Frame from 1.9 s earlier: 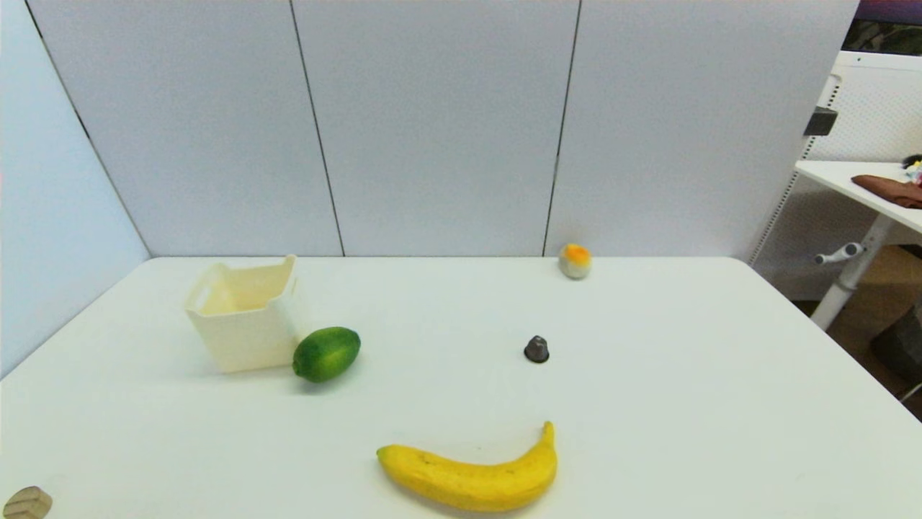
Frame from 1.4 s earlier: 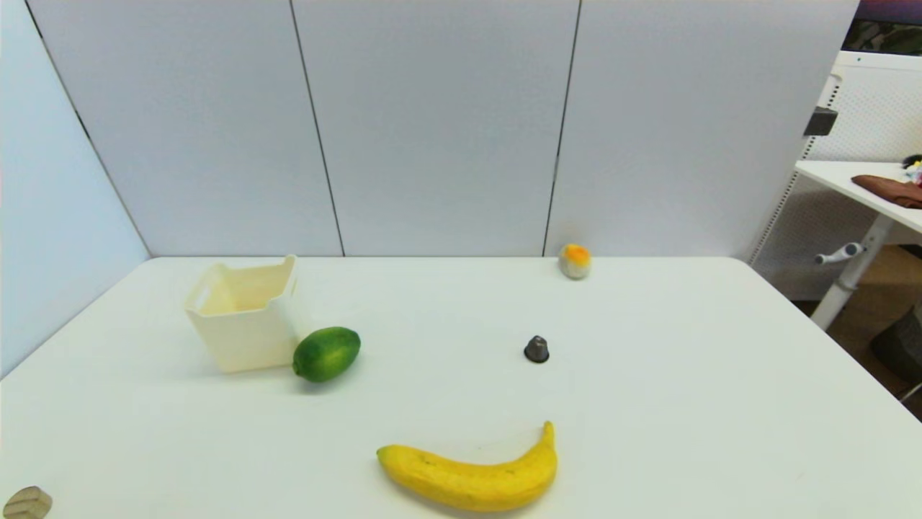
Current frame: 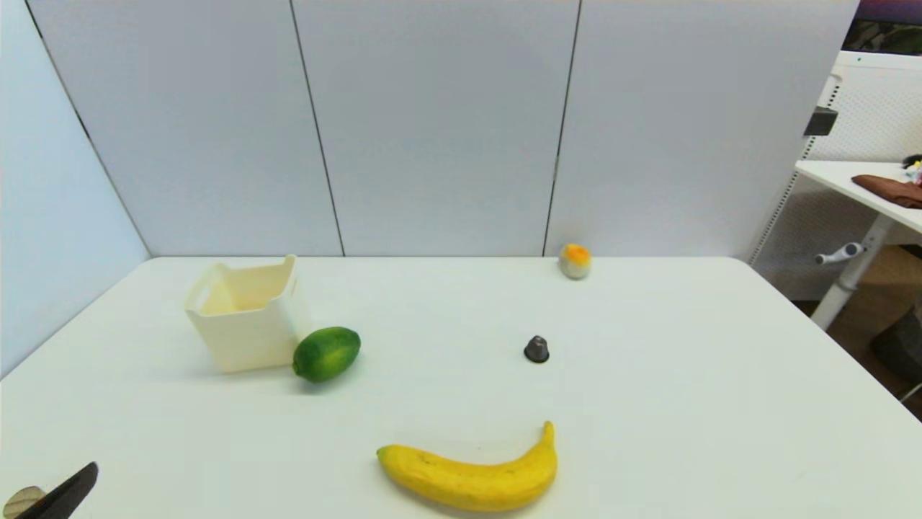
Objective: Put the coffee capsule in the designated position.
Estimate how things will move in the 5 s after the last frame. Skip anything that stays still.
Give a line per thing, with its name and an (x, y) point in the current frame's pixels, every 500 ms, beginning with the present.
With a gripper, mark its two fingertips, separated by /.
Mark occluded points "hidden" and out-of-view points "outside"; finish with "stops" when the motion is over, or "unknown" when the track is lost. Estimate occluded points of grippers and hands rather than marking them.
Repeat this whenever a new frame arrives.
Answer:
robot's left gripper: (2, 410)/(102, 465) (241, 320)/(300, 386) (375, 296)/(427, 357) (417, 293)/(466, 349) (448, 293)/(495, 345) (500, 307)/(554, 358) (531, 311)/(589, 358) (520, 316)/(575, 357) (511, 317)/(565, 355) stops

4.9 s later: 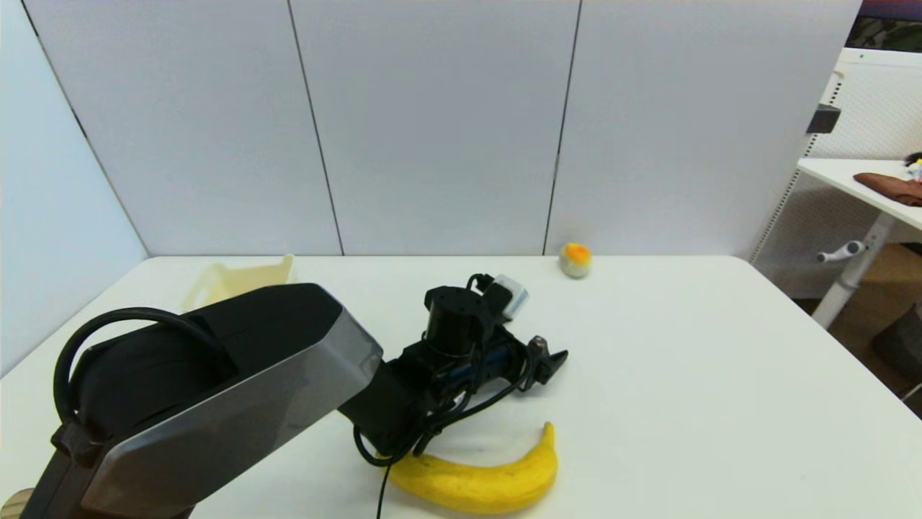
dark coffee capsule: (536, 349) (536, 349) (536, 348) (535, 339) (493, 286) (387, 193) (295, 182) hidden hidden hidden hidden
robot's left gripper: (517, 317)/(569, 352) (520, 316)/(572, 351) (532, 324)/(565, 346) (545, 332)/(555, 339) (517, 275)/(528, 281) (394, 183)/(405, 186) (303, 173)/(313, 174) (285, 185)/(296, 186) (283, 213)/(293, 214) (280, 223)/(290, 224) (276, 239)/(286, 240)

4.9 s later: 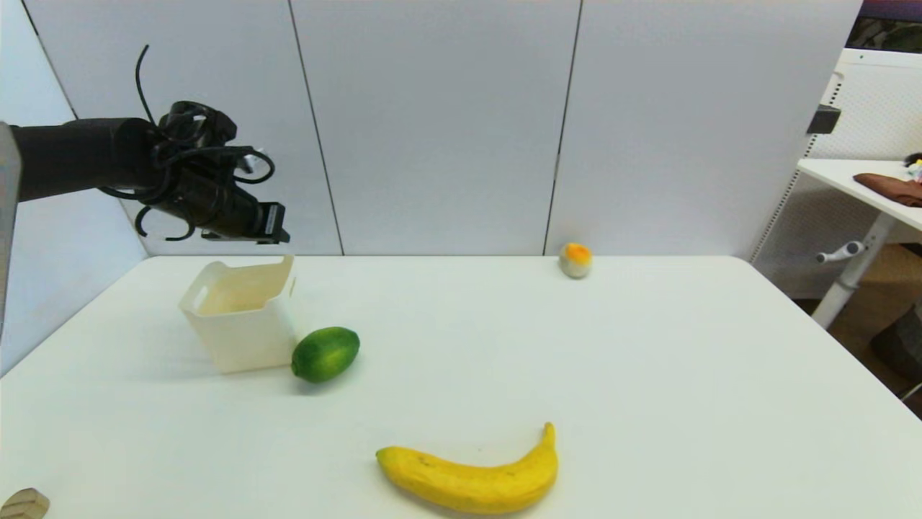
robot's left gripper: (275, 239)/(286, 239) (279, 247)/(289, 248) (283, 246)/(293, 247) (283, 248)/(293, 248) (275, 248)/(302, 249) (256, 236)/(299, 238) (211, 180)/(265, 183) (139, 138)/(214, 145) outside/(63, 241) outside/(23, 507) outside

